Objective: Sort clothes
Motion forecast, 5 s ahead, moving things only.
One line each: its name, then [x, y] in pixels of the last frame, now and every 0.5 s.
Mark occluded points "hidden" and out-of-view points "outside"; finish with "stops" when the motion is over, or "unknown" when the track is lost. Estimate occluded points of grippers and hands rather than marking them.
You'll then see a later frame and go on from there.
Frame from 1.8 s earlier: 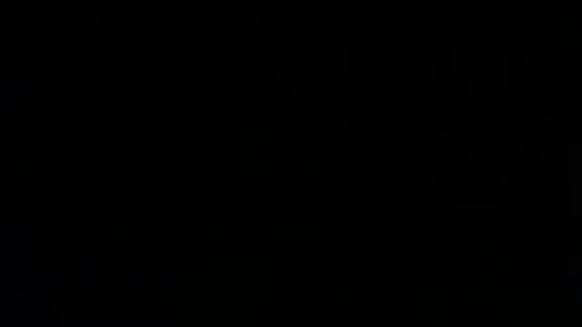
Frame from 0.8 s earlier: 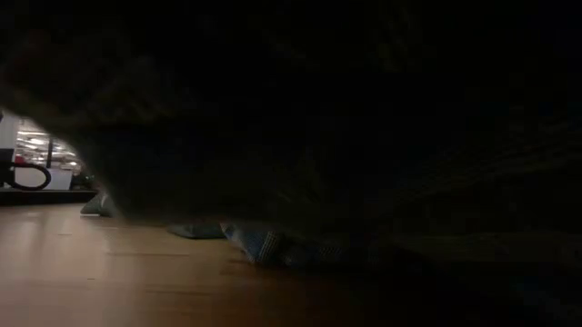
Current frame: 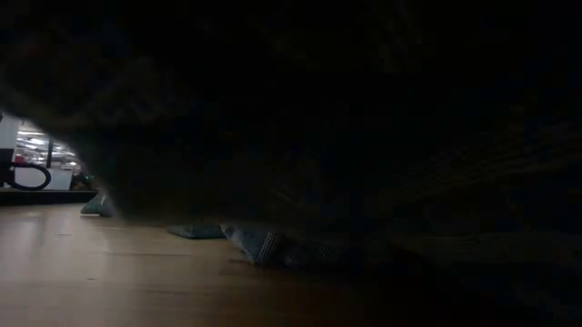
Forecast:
blue plaid garment: [326, 134] [326, 134] [325, 135] [324, 136] [329, 135] [343, 133] [340, 133] stops
green and white garment: [159, 209] [159, 209] [159, 209] [159, 209] [158, 208] [164, 204] [177, 204] hidden hidden hidden hidden

